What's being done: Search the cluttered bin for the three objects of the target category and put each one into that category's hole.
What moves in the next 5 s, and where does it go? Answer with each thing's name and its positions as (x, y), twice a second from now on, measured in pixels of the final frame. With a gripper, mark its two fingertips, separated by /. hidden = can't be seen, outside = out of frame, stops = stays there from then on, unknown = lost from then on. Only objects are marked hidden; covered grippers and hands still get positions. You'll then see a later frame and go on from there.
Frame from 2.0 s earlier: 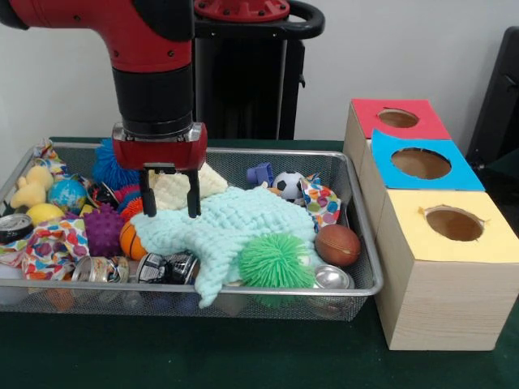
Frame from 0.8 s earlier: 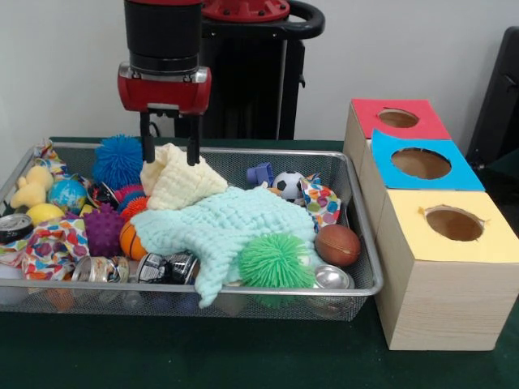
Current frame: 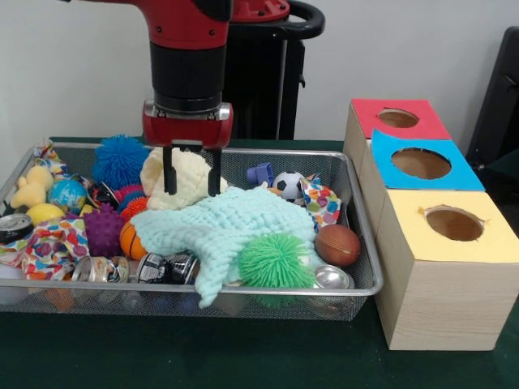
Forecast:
mint green knitted cloth: (228, 233) (228, 233) (228, 233) (228, 233) (228, 233) (225, 234) (211, 236) (177, 225) (129, 205) (75, 179) (53, 160)
gripper: (205, 195)/(173, 194) (200, 213)/(168, 213) (195, 223)/(164, 222) (198, 235)/(167, 233) (189, 245)/(170, 245) (168, 246)/(168, 246) (121, 232)/(121, 232) (72, 194)/(72, 194) (53, 148)/(53, 148) (26, 96)/(26, 96) (18, 64)/(18, 64)

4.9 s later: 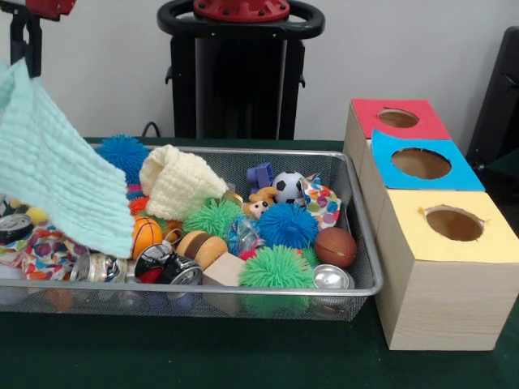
mint green knitted cloth: (50, 165) (63, 141) (107, 219) stops
gripper: (18, 69)/(18, 69) (39, 58)/(38, 58) (85, 74)/(51, 67) (113, 107)/(79, 102) (162, 138)/(128, 135) (182, 156)/(149, 154) (190, 172)/(158, 170) (213, 177)/(182, 175) (215, 193)/(183, 192) (212, 206)/(180, 204) (229, 205)/(197, 203)

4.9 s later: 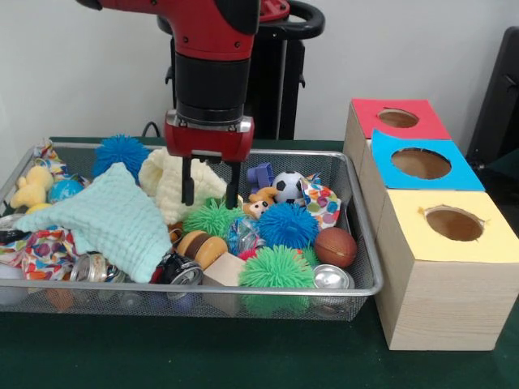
crushed clear plastic bottle: (245, 236) (245, 236) (245, 236) (245, 236) (245, 236) (245, 235) (247, 232) (249, 226) (250, 219) (251, 216) (253, 216)
gripper: (221, 206)/(189, 203) (249, 208)/(218, 206) (258, 233)/(227, 231) (253, 247)/(223, 245) (256, 247)/(226, 246) (266, 252)/(236, 251) (272, 251)/(243, 251) (260, 243)/(248, 243) (244, 236)/(244, 236) (247, 215)/(247, 215) (247, 203)/(247, 203)

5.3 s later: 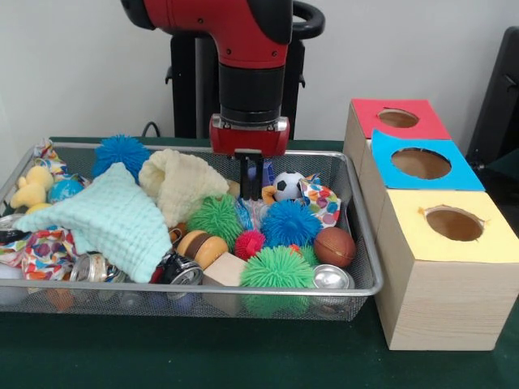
crushed clear plastic bottle: (253, 216) (252, 216) (252, 216) (252, 216) (251, 214) (254, 216) (263, 222) (266, 224) (267, 228) (252, 236) (247, 240)
gripper: (248, 197)/(248, 197) (263, 186)/(235, 185) (266, 190)/(239, 190) (271, 203)/(245, 203) (250, 211)/(245, 211) (227, 204)/(217, 204) (239, 206)/(211, 205) (255, 212)/(228, 211) (252, 210)/(223, 208) (245, 202)/(215, 199) (247, 200)/(217, 198)

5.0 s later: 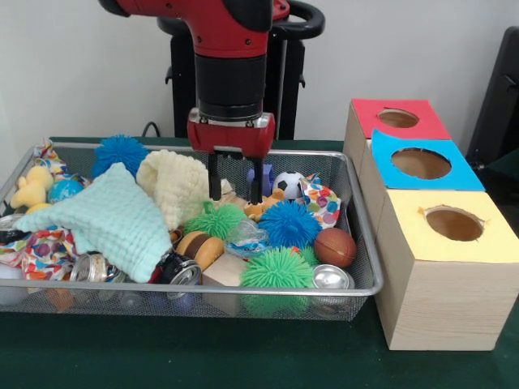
crushed clear plastic bottle: (247, 240) (247, 240) (247, 240) (246, 240) (242, 246) (230, 263) (230, 263) (230, 264) (230, 264) (223, 266) (215, 266)
gripper: (247, 200)/(217, 198) (254, 208)/(226, 205) (264, 213)/(236, 211) (264, 220)/(236, 218) (255, 233)/(225, 231) (230, 240)/(230, 240) (229, 240)/(228, 240) (245, 241)/(215, 239) (247, 246)/(216, 244) (240, 250)/(208, 247) (220, 256)/(209, 255)

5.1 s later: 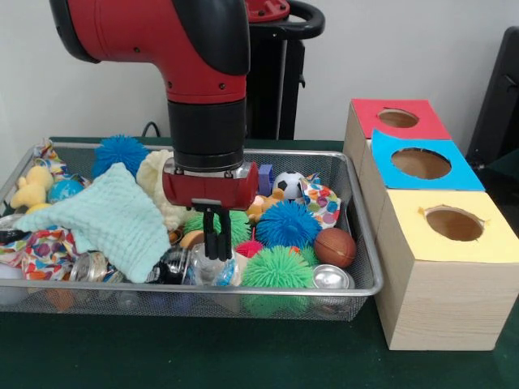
gripper: (215, 258)/(215, 258) (219, 263)/(219, 263) (217, 259)/(216, 259) (229, 254)/(194, 252) (232, 260)/(198, 257) (237, 266)/(204, 264) (231, 264)/(198, 261) (215, 260)/(183, 257) (221, 260)/(188, 257) (226, 260)/(193, 258) (229, 265)/(196, 263)

